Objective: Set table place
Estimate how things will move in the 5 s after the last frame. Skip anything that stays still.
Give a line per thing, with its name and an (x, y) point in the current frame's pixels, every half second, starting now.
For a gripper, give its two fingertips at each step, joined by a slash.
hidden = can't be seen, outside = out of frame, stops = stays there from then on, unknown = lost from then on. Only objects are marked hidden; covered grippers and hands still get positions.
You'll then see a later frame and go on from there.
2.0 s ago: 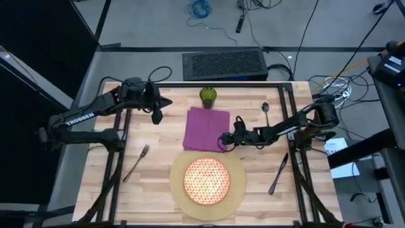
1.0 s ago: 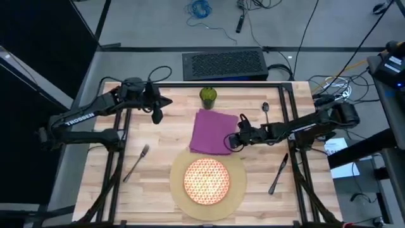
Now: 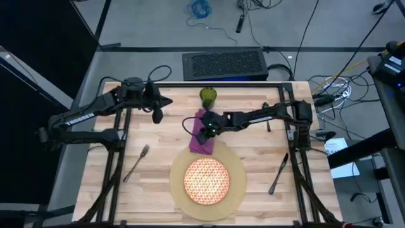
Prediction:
purple cloth napkin: (204, 132) (203, 132) (202, 132) (202, 132) (202, 132) (202, 132) (202, 132) (202, 132) (200, 131) (198, 130) (186, 136)
left gripper: (173, 100)/(173, 101) (173, 100)/(173, 101) (176, 104)/(176, 106) (193, 125)/(192, 128) (194, 126)/(192, 131) (192, 123)/(189, 129) (193, 131)/(190, 136) (196, 133)/(194, 137) (193, 133)/(192, 136) (191, 132)/(190, 135) (180, 137)/(179, 139)
right gripper: (196, 134)/(197, 137) (192, 134)/(192, 138) (197, 129)/(196, 134) (236, 109)/(236, 116) (251, 103)/(252, 111) (260, 101)/(261, 108) (268, 94)/(267, 101) stops

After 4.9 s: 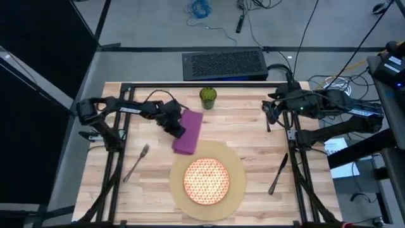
purple cloth napkin: (188, 132) (176, 152) (164, 173) (159, 183) (158, 186) stops
metal fork: (137, 163) (137, 163) (137, 163) (137, 163) (137, 163) (137, 163) (137, 163) (137, 163) (137, 164) (148, 173) (156, 180)
left gripper: (182, 132)/(181, 135) (171, 154)/(170, 156) (161, 175)/(159, 177) (156, 185)/(154, 188) (155, 183)/(151, 187) (149, 168)/(142, 173) (146, 163)/(139, 167) (144, 162)/(138, 164) (141, 163)/(138, 163) (151, 171)/(148, 172) (158, 177)/(155, 177)

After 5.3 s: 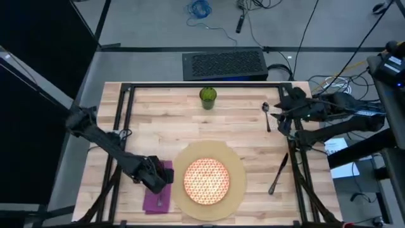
left gripper: (162, 180)/(159, 180) (164, 180)/(158, 180) (168, 166)/(159, 166) (175, 132)/(178, 136) (191, 118)/(194, 123) (186, 115)/(188, 120) stops
right gripper: (273, 106)/(270, 114) (278, 106)/(277, 114) (279, 106)/(277, 114) (260, 120)/(257, 126) (261, 124)/(259, 131) (266, 121)/(265, 128) (266, 132)/(267, 138) (270, 158)/(275, 163) (275, 173)/(282, 176) stops

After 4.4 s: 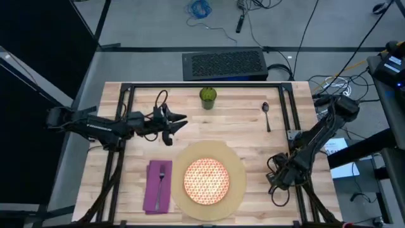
metal table knife: (278, 174) (277, 174) (274, 174) (266, 176) (257, 182) (257, 182) (256, 183) (254, 185) stops
right gripper: (276, 174)/(282, 177) (275, 174)/(280, 176) (272, 174)/(276, 176) (266, 174)/(270, 176) (259, 175)/(264, 179) (253, 184)/(257, 189) (247, 191)/(251, 195) (245, 191)/(249, 194) (245, 191)/(248, 194) (246, 191)/(249, 195) (249, 191)/(253, 195)

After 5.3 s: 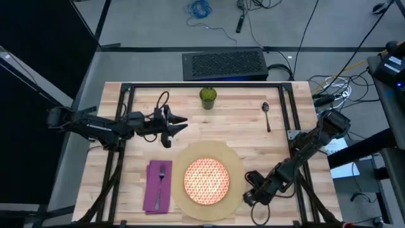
right gripper: (251, 190)/(256, 194) (248, 189)/(252, 193) (247, 189)/(251, 193) (250, 190)/(254, 194) (253, 191)/(257, 195) (262, 192)/(266, 196) (253, 187)/(257, 191) (249, 186)/(252, 189) (248, 183)/(251, 186) (248, 178)/(252, 181) (252, 178)/(255, 181)

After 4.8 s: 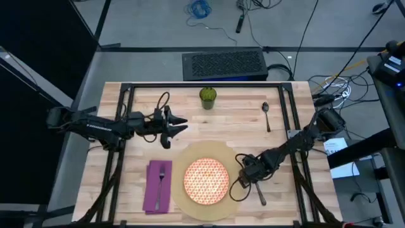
right gripper: (249, 175)/(253, 178) (255, 183)/(259, 186) (261, 191)/(265, 194) (259, 195)/(263, 197) (257, 193)/(261, 195) (258, 178)/(263, 180) (261, 146)/(267, 147) (263, 115)/(271, 115) (263, 116)/(271, 116) (264, 117)/(269, 117) (264, 119)/(267, 118)

